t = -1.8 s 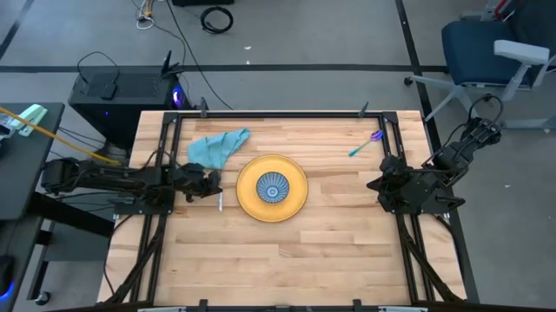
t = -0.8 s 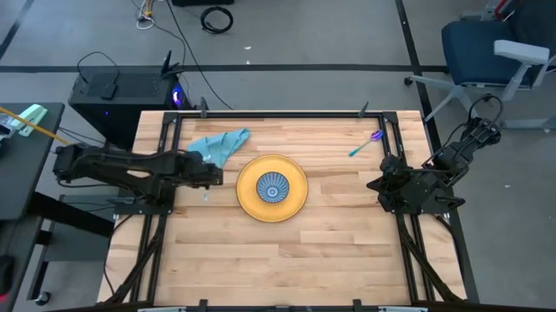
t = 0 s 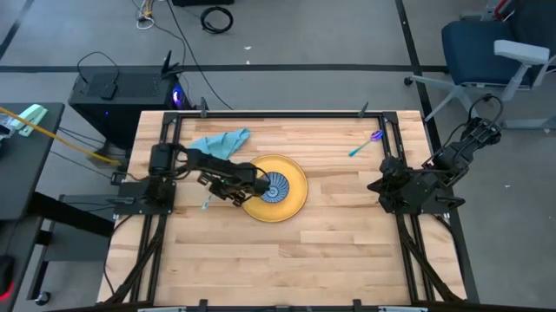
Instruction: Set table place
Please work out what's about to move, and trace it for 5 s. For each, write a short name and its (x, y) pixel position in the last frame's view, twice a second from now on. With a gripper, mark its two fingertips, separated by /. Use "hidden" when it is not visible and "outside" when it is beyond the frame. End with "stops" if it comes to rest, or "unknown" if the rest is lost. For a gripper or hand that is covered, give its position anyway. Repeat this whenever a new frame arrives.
fork with pale handle: (214, 191) (218, 189) (222, 188) (223, 188) (224, 187) (225, 187) (225, 186) (224, 187) (225, 187) hidden (213, 174)
robot's left gripper: (212, 191)/(213, 192) (219, 188)/(220, 188) (222, 188)/(223, 188) (222, 188)/(224, 189) (223, 183)/(225, 184) (226, 183)/(228, 183) (221, 186)/(229, 188) (220, 202)/(230, 203) (223, 206)/(228, 207) (226, 197)/(227, 197) (222, 186)/(223, 186)

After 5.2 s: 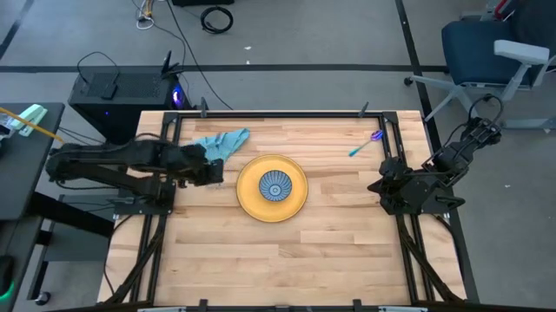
fork with pale handle: (213, 174) (210, 167) (206, 159) (209, 164) (214, 177) (218, 189) (217, 192) stops
robot's left gripper: (221, 181)/(222, 181) (218, 173)/(219, 173) (198, 154)/(199, 154) (223, 182)/(223, 182) (224, 200)/(224, 199) (222, 204)/(223, 203) (220, 209)/(222, 207) (219, 210)/(222, 207) (226, 199)/(228, 197) (219, 181)/(219, 181) (216, 187)/(216, 187)

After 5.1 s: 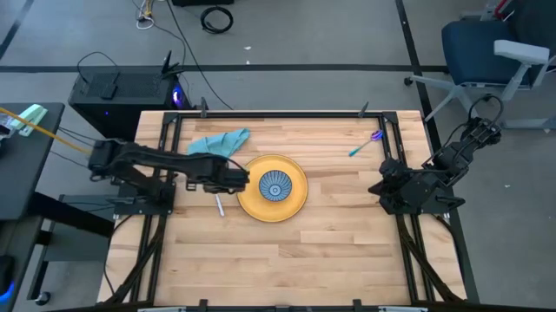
robot's left gripper: (218, 187)/(219, 187) (214, 187)/(219, 186) (212, 189)/(215, 189) (221, 192)/(224, 191) (216, 196)/(220, 195) (216, 198)/(221, 196) (217, 201)/(222, 199) (216, 206)/(221, 204) (217, 206)/(221, 204) (221, 205)/(222, 204) (223, 206)/(224, 206)

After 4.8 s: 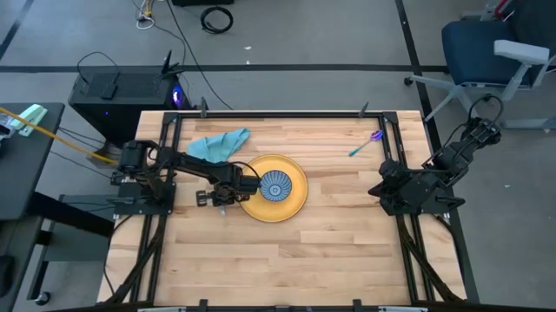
robot's left gripper: (223, 206)/(224, 206) (223, 205)/(225, 205) (225, 200)/(226, 201) (224, 201)/(226, 201) (222, 201)/(227, 201) (221, 201)/(228, 201) (226, 199)/(233, 199) (221, 196)/(229, 196) (226, 198)/(233, 197) (228, 206)/(236, 206) (237, 210)/(238, 210)

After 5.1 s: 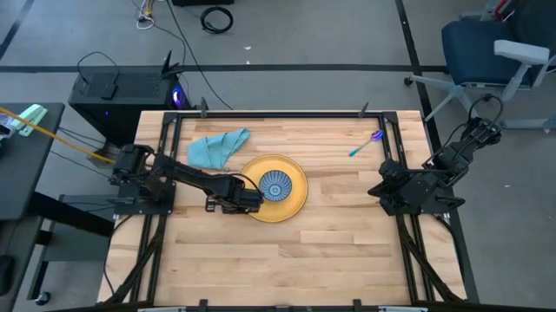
robot's left gripper: (238, 210)/(238, 210) (231, 211)/(232, 211) (230, 211)/(232, 211) (234, 212)/(235, 211) (240, 170)/(241, 170) (251, 173)/(252, 175) (241, 196)/(241, 197) (243, 208)/(243, 210) (217, 163)/(218, 164) (166, 138)/(166, 139) (166, 156)/(166, 157)
robot's right gripper: (369, 193)/(369, 192) (369, 193)/(369, 192) (369, 193)/(369, 192) (369, 193)/(369, 192) (369, 193)/(369, 193) (365, 195)/(365, 194) (365, 196)/(366, 195) (360, 172)/(361, 172) (362, 156)/(363, 156) (361, 156)/(361, 155) (341, 144)/(342, 144)

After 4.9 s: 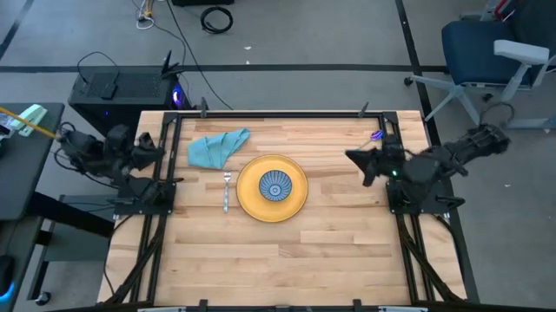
robot's right gripper: (348, 153)/(348, 153) (338, 100)/(338, 100) (332, 102)/(332, 102) (346, 134)/(351, 136) (351, 133)/(356, 138) (349, 150)/(354, 155) (351, 155)/(355, 160) (355, 148)/(359, 153) (358, 146)/(361, 151) (356, 147)/(359, 152) (350, 155)/(350, 155)

